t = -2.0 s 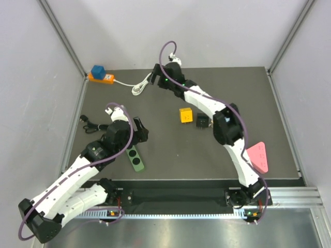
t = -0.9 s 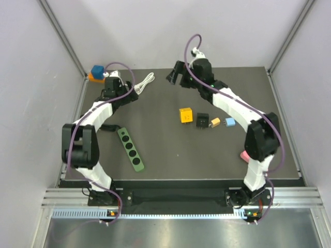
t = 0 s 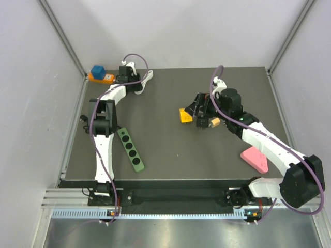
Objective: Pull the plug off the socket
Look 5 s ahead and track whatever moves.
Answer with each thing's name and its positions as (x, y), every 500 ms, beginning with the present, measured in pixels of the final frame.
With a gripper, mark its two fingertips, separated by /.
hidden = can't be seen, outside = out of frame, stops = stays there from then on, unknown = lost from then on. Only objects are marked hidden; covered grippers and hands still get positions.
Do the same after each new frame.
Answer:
orange power strip: (101, 78) (114, 82) (129, 87) (144, 92) (146, 93) (146, 93) (145, 100) (144, 116) (142, 124) stops
blue cube plug: (98, 72) (111, 76) (126, 80) (141, 85) (144, 88) hidden hidden hidden hidden hidden hidden
white coiled cord: (142, 83) (156, 89) (171, 93) (186, 98) (188, 98) (189, 98) (188, 99) (182, 105) (179, 108) stops
robot's left gripper: (135, 88)/(141, 87) (150, 96)/(156, 94) (182, 102)/(189, 100) (166, 93)/(180, 90) (132, 83)/(148, 83) (138, 89)/(151, 90) (137, 97)/(148, 97) (137, 117)/(148, 115) (132, 127)/(143, 123) stops
robot's right gripper: (186, 109)/(200, 108) (186, 114)/(200, 114) (192, 113)/(207, 112) (193, 114)/(207, 115) (191, 116)/(205, 116) (191, 118)/(206, 118) (192, 119)/(207, 118) (166, 119)/(176, 118) (157, 120)/(159, 120) (150, 123)/(150, 123) (148, 124)/(148, 124)

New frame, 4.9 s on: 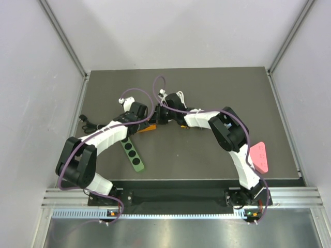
orange power strip: (142, 126) (142, 127) (142, 128) (142, 129) (141, 128) (141, 128) (141, 128) (134, 113) (130, 105) stops
blue cube plug: hidden hidden hidden hidden hidden (129, 114) (132, 116) (134, 120) (140, 125) (164, 133) (171, 131)
robot's left gripper: (133, 128)/(144, 123) (134, 128)/(145, 125) (134, 129)/(146, 126) (139, 117)/(151, 115) (119, 123)/(130, 118) (122, 122)/(134, 117) (126, 125)/(137, 120) (127, 128)/(138, 123) (134, 131)/(145, 127) (159, 137)/(167, 134) (167, 135)/(175, 132)
robot's right gripper: (148, 124)/(148, 124) (148, 124)/(148, 124) (148, 125)/(148, 125) (147, 125)/(147, 125) (147, 126)/(147, 126) (150, 127)/(155, 126) (154, 135)/(161, 134) (141, 119)/(148, 118) (151, 112)/(158, 112) (183, 97)/(192, 97) (191, 103)/(200, 103)

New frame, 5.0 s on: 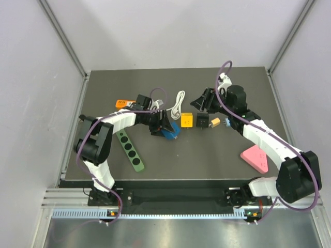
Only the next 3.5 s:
orange power strip: (130, 105) (130, 105) (130, 105) hidden hidden (112, 106) stops
blue cube plug: (171, 131) (172, 129) (172, 129) (169, 128) (165, 127) stops
white coiled cord: (176, 105) (176, 105) (176, 105) (175, 105) (167, 100) (159, 95) (155, 93) (155, 93)
robot's left gripper: (167, 135)/(174, 132) (168, 133)/(176, 130) (164, 133)/(175, 130) (160, 128)/(173, 125) (153, 117)/(166, 115) (146, 135)/(159, 133) (149, 141)/(161, 137) (150, 148)/(161, 145)
robot's right gripper: (192, 103)/(200, 103) (179, 100)/(187, 101) (175, 104)/(184, 105) (175, 108)/(182, 108) (166, 105)/(171, 105) (153, 94)/(158, 95) (166, 97)/(177, 97) (186, 119)/(201, 119)

